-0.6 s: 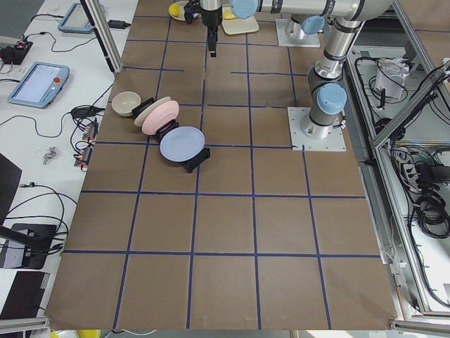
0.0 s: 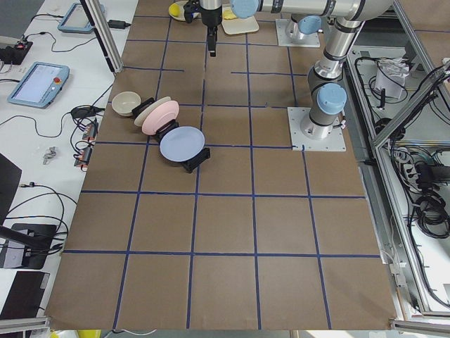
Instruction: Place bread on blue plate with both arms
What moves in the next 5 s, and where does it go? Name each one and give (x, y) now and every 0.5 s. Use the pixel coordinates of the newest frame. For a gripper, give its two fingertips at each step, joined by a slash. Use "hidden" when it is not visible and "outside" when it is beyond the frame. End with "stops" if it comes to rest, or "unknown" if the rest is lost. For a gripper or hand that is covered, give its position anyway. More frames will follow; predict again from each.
blue plate: (182, 144) (182, 144) (182, 144) (182, 144) (182, 144) (182, 143) (183, 143) (185, 139) (188, 134) (191, 128) (197, 106)
yellow bread: (234, 14) hidden hidden hidden (234, 14) (234, 14) hidden hidden hidden (245, 1) (244, 1)
left gripper: (212, 56)/(212, 53) (207, 75)/(206, 71) (201, 94)/(199, 90) (184, 135)/(181, 131) (171, 166)/(168, 163) (169, 175)/(164, 172) (172, 173)/(168, 170) (175, 167)/(172, 165) (179, 158)/(176, 156) (183, 149)/(181, 147) (190, 124)/(187, 123)

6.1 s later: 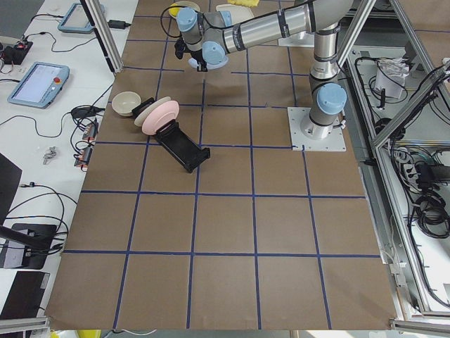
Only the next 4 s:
blue plate: (209, 58) (208, 64) (207, 68) stops
yellow bread: (243, 1) (228, 17) (218, 28) hidden (197, 65) stops
left gripper: (203, 71)/(200, 70) (201, 75)/(198, 73) (198, 78)/(196, 75) (197, 78)/(196, 75) (203, 74)/(203, 70) (204, 69)/(204, 65) (205, 64)/(205, 61) (207, 62)/(207, 58) (208, 61)/(208, 58)
right gripper: outside outside (209, 33)/(208, 29) (196, 49)/(196, 46) (193, 63)/(193, 60) outside outside outside outside

